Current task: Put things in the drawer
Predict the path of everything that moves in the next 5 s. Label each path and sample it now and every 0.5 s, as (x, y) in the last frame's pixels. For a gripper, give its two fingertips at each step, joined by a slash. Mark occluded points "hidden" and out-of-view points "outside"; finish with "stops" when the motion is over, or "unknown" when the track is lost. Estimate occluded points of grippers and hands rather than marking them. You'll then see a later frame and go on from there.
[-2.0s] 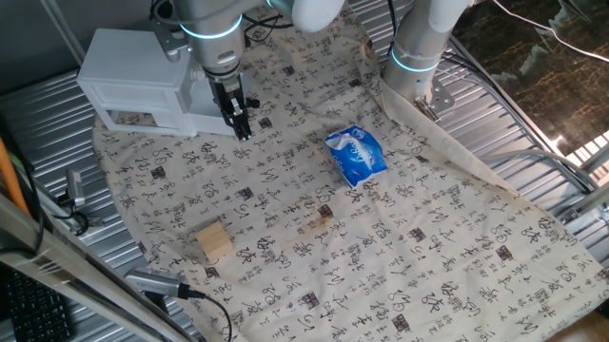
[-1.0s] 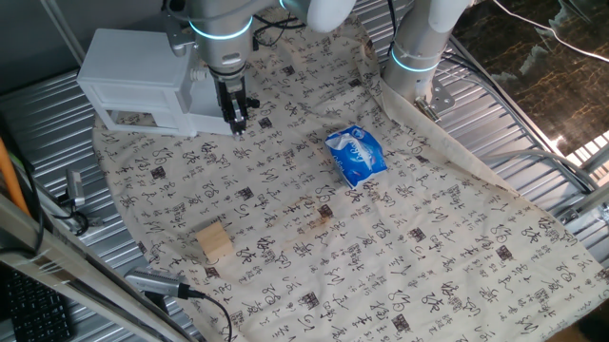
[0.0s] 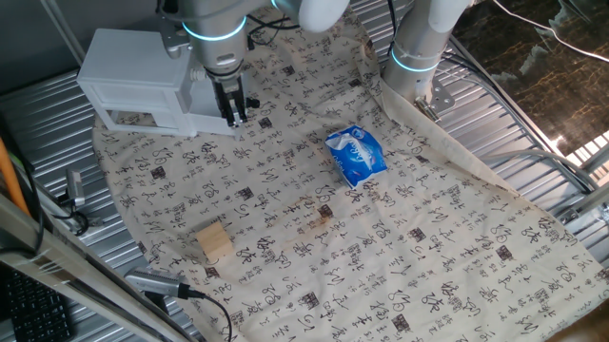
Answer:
gripper: (233, 124)/(233, 124) (234, 122)/(234, 122) (235, 121)/(235, 121) (238, 115)/(238, 115) (238, 114)/(238, 114) (241, 113)/(241, 113) (237, 117)/(237, 117) (233, 120)/(233, 120) (222, 128)/(222, 128) (212, 161)/(212, 161) (216, 192)/(216, 192)

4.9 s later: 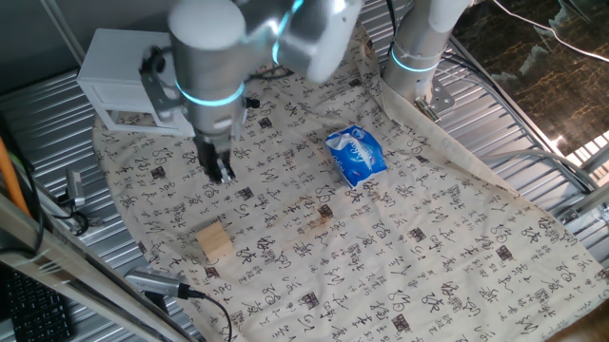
gripper: (216, 182)/(216, 182) (213, 206)/(213, 206) (220, 217)/(220, 217) (216, 214)/(216, 214) (214, 208)/(214, 208) (213, 209)/(213, 209) (213, 209)/(213, 209) (213, 210)/(213, 210) (212, 218)/(212, 218) (205, 239)/(205, 239) (207, 236)/(207, 236)

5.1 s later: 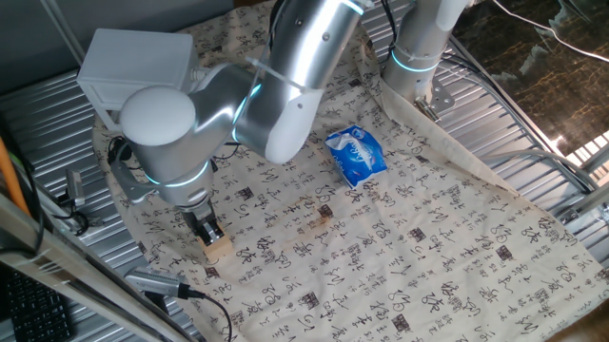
gripper: (207, 235)/(207, 235) (210, 236)/(210, 236) (210, 237)/(210, 237) (210, 237)/(210, 237) (213, 239)/(209, 234) (217, 249)/(201, 225) (219, 254)/(197, 220) (222, 253)/(200, 220) (224, 255)/(203, 222) (225, 257)/(204, 224) (221, 255)/(208, 231)

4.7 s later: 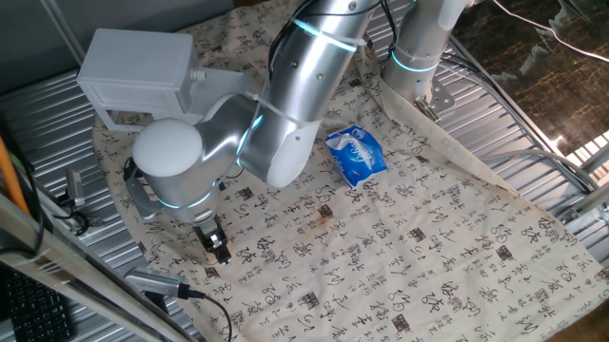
wooden block: (215, 242) (215, 238) (216, 234) (215, 235) (212, 239) (211, 226) (215, 203) (237, 166) (242, 160) (248, 154) (250, 152)
gripper: (224, 257)/(205, 224) (221, 254)/(209, 232) (224, 242)/(212, 224) (219, 246)/(207, 226) (219, 244)/(207, 225) (214, 247)/(202, 228) (221, 212)/(207, 195) (245, 174)/(229, 159) (265, 152)/(248, 139) stops

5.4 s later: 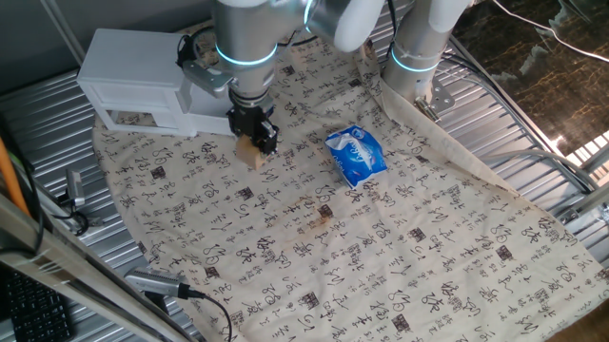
wooden block: (250, 151) (250, 150) (248, 126) (241, 94) (230, 82) (227, 84) (225, 87) (226, 87) (223, 87) stops
gripper: (263, 155)/(245, 143) (263, 153)/(244, 141) (261, 124)/(242, 114) (252, 92)/(232, 84) (241, 84)/(220, 78) (239, 87)/(219, 81) (238, 89)/(217, 84) (237, 89)/(217, 84) (235, 88)/(215, 83) stops

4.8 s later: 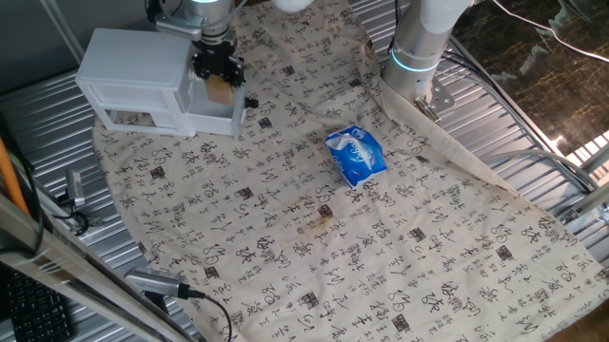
wooden block: (220, 89) (217, 87) (217, 87) (218, 86) (218, 84) (219, 82) (216, 79) (211, 80) (212, 84) (215, 87) (217, 86)
gripper: (232, 90)/(212, 85) (231, 88)/(210, 84) (230, 89)/(209, 85) (231, 88)/(210, 83) (232, 86)/(212, 79) (229, 86)/(213, 75) (219, 85)/(210, 71) (212, 85)/(207, 71) (215, 93)/(211, 78) stops

